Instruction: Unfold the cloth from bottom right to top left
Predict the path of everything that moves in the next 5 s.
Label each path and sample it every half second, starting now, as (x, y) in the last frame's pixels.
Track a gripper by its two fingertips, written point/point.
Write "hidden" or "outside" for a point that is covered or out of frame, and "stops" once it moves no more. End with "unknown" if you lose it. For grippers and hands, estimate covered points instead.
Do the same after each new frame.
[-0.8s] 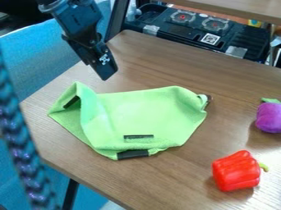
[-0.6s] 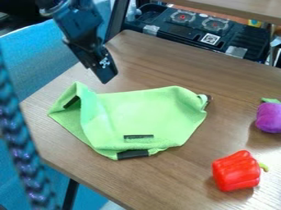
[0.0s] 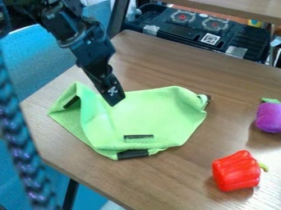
green cloth: (128, 119) (128, 119) (128, 119) (128, 119) (128, 119) (128, 119) (128, 119) (128, 119) (128, 118) (129, 115) (131, 109)
black robot gripper: (118, 102)/(109, 92) (122, 115)/(113, 103) (126, 126)/(117, 114) (130, 138)/(122, 125) (135, 147)/(128, 133) (140, 153)/(133, 140) (138, 149)/(135, 145) (137, 144)/(134, 140) (134, 115)/(131, 113) (131, 86)/(128, 84) (133, 68)/(130, 66)

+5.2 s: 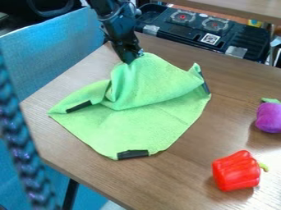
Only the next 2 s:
green cloth: (131, 107) (132, 103) (131, 100) (128, 97) (126, 95)
black robot gripper: (133, 61)/(130, 59) (128, 51)/(125, 50) (123, 46)/(120, 44) (118, 40)/(115, 39) (115, 37)/(112, 36)

